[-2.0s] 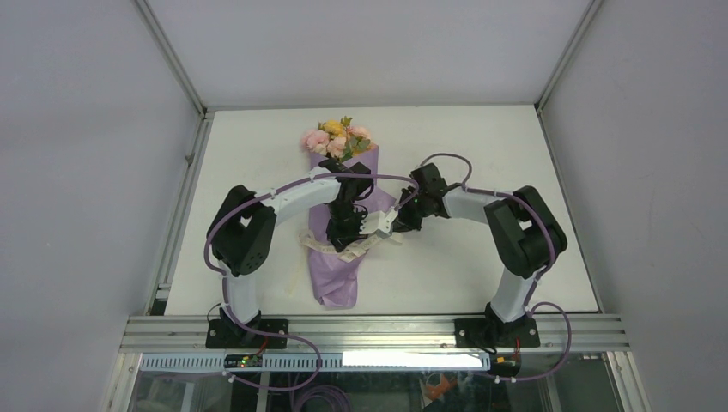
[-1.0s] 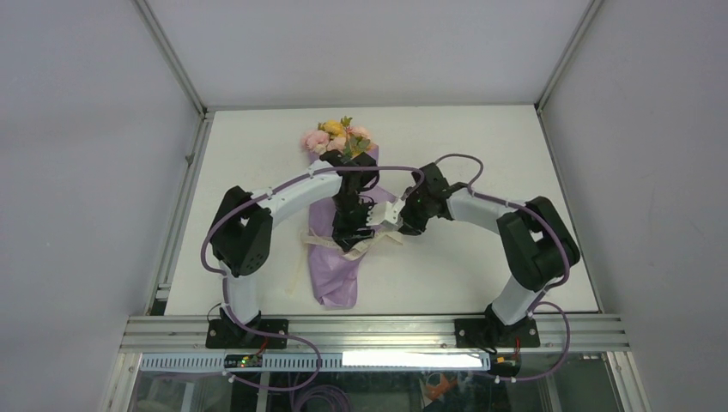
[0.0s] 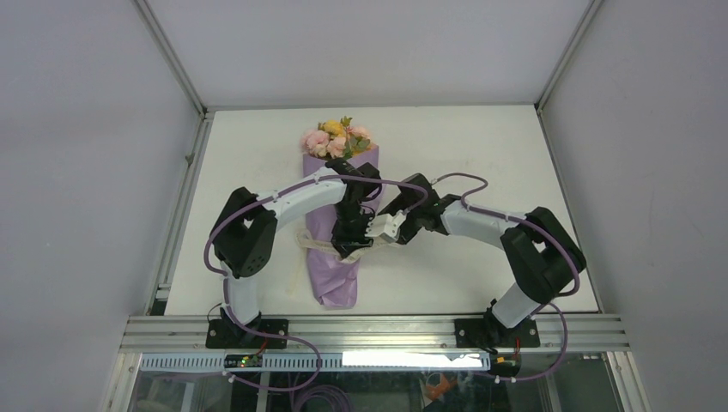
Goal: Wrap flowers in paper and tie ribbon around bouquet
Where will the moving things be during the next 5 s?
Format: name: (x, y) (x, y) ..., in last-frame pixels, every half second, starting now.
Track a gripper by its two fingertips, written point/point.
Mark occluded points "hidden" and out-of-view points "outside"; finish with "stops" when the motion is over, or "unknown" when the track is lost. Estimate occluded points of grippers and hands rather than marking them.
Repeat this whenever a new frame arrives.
cream ribbon: (339, 249) (337, 249) (337, 247) (341, 246) (345, 244) (347, 242) stops
robot's left gripper: (349, 247)/(345, 257) (344, 248)/(340, 258) (343, 247)/(339, 259) (363, 233)/(360, 256) (368, 244)/(368, 258) (370, 248)/(370, 249) (380, 236)/(380, 236) (385, 228)/(385, 229) (387, 226)/(387, 228) (361, 206)/(361, 235) (300, 230)/(304, 252)
robot's right gripper: (374, 221)/(386, 236) (371, 222)/(377, 232) (373, 230)/(373, 230) (395, 228)/(395, 228) (412, 224)/(413, 226) (406, 223)/(413, 232) (398, 212)/(405, 223) (392, 206)/(398, 218) (390, 212)/(390, 212) stops

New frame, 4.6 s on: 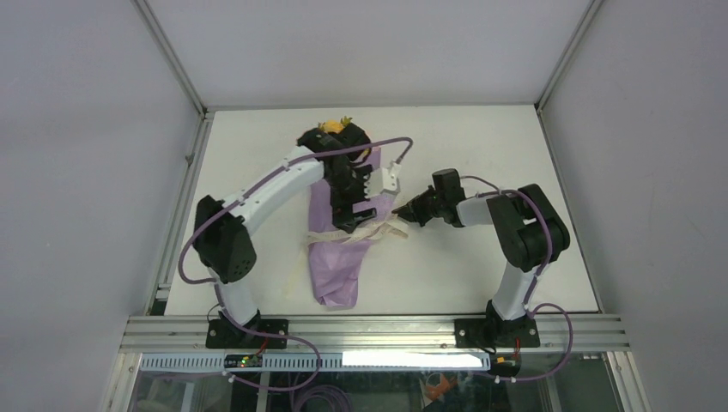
cream ribbon: (348, 237) (348, 237) (348, 237) (361, 219) (371, 231) (369, 238) (365, 238) (359, 237) (352, 239) (353, 246) (353, 248)
robot's left gripper: (350, 202)/(351, 231) (302, 228)/(306, 250) (307, 239)/(307, 239) (252, 223)/(252, 223) (200, 236)/(201, 236) (196, 231)/(196, 232) (195, 234)/(195, 234) (274, 172)/(274, 173) (275, 179)/(276, 180) stops
robot's right gripper: (395, 212)/(395, 212) (395, 211)/(395, 211) (395, 211)/(395, 211) (495, 200)/(495, 200) (565, 245)/(565, 245) (566, 245)/(566, 245) (566, 241)/(566, 241) (441, 198)/(441, 198) (396, 222)/(428, 219) (303, 223)/(315, 198) (293, 225)/(298, 210)

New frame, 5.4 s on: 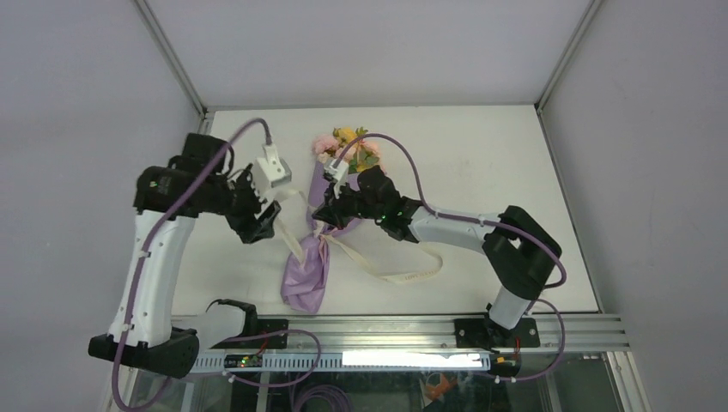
flower bouquet in purple paper: (332, 214) (340, 213) (362, 210) stops
cream ribbon: (349, 246) (367, 250) (385, 245) (389, 247) stops
robot's left gripper: (261, 210)/(274, 232) (283, 253)/(280, 274) (329, 224)/(328, 248) (346, 214)/(352, 233) (358, 227)/(358, 228) (369, 228)/(369, 228) (372, 218)/(373, 218) (372, 217)/(372, 219) (351, 209)/(362, 229) (367, 220)/(369, 226) (364, 222)/(364, 223)
robot's right gripper: (313, 215)/(313, 215) (348, 209)/(348, 209) (372, 198)/(372, 198) (358, 210)/(358, 210) (356, 213)/(357, 212) (368, 245)/(381, 219) (359, 236)/(373, 212) (360, 224)/(360, 224) (363, 231)/(363, 231) (362, 234)/(362, 234) (377, 216)/(393, 203)

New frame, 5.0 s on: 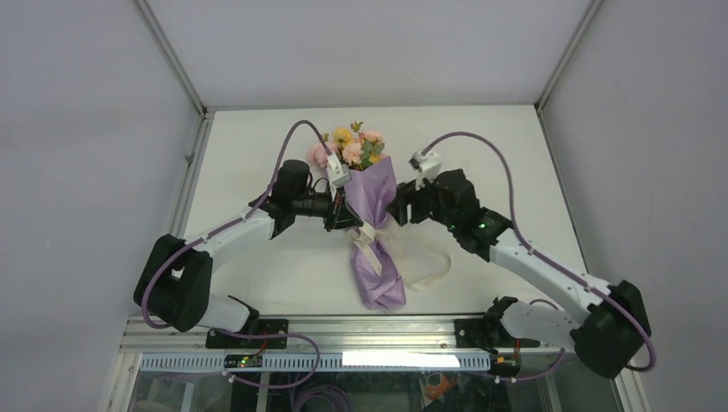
cream ribbon: (391, 249) (392, 243) (394, 235) (386, 228) (363, 223) (363, 231) (363, 235) stops
robot's left gripper: (363, 222)/(364, 223) (359, 221)/(359, 222) (357, 219)/(357, 219) (356, 218)/(356, 219) (358, 230)/(358, 230) (357, 231)/(357, 232) (357, 231)/(357, 232) (355, 230)/(355, 231) (291, 173)/(314, 175) (330, 210)/(329, 229) (333, 217)/(326, 237)
robot's right gripper: (388, 206)/(404, 198) (445, 257)/(464, 266) (454, 260)/(454, 260) (447, 142)/(447, 142) (310, 151)/(310, 151) (355, 170)/(377, 169) (363, 236)/(364, 213) (352, 240)/(352, 240) (350, 231)/(350, 231) (349, 222)/(349, 222) (357, 218)/(357, 218)

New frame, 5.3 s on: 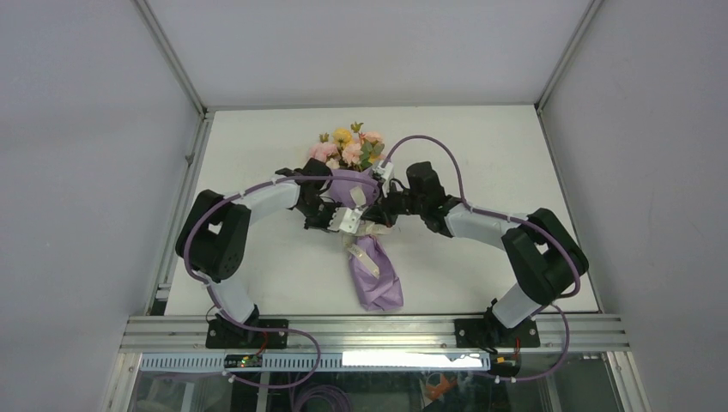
cream ribbon: (362, 238) (360, 238) (362, 249) (361, 247) (351, 253) (347, 254) stops
robot's left gripper: (331, 229)/(330, 232) (320, 239)/(320, 239) (379, 257)/(379, 259) (377, 226)/(378, 245) (359, 248)/(354, 276) (328, 201)/(333, 225) (336, 204)/(340, 219) (336, 217)/(336, 218) (333, 214)/(333, 214) stops
robot's right gripper: (361, 216)/(361, 216) (349, 211)/(349, 211) (345, 222)/(345, 222) (349, 225)/(349, 225) (352, 229)/(352, 229) (350, 232)/(350, 232) (347, 233)/(347, 233) (353, 238)/(357, 225) (336, 276)/(333, 260) (314, 272)/(312, 254) (310, 273)/(312, 259)

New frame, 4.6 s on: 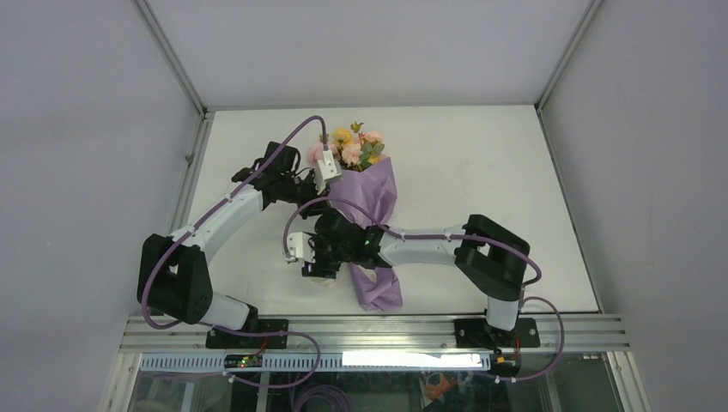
cream ribbon: (345, 254) (345, 254) (346, 252) (356, 245) (360, 249) (358, 253) (359, 255) (360, 253) (359, 250) stops
robot's left gripper: (332, 211)/(333, 211) (333, 210)/(333, 211) (332, 211)/(332, 212) (335, 214)/(335, 215) (339, 228)/(339, 229) (324, 238)/(319, 256) (356, 239)/(349, 268) (372, 240)/(369, 269) (370, 249)/(370, 250) stops
robot's right gripper: (311, 273)/(310, 255) (310, 273)/(312, 259) (325, 258)/(325, 258) (387, 235)/(387, 235) (383, 267)/(383, 267) (382, 260)/(382, 260) (374, 253)/(374, 253) (371, 245)/(371, 245) (372, 244)/(372, 244) (375, 232)/(382, 233) (367, 238)/(383, 242)

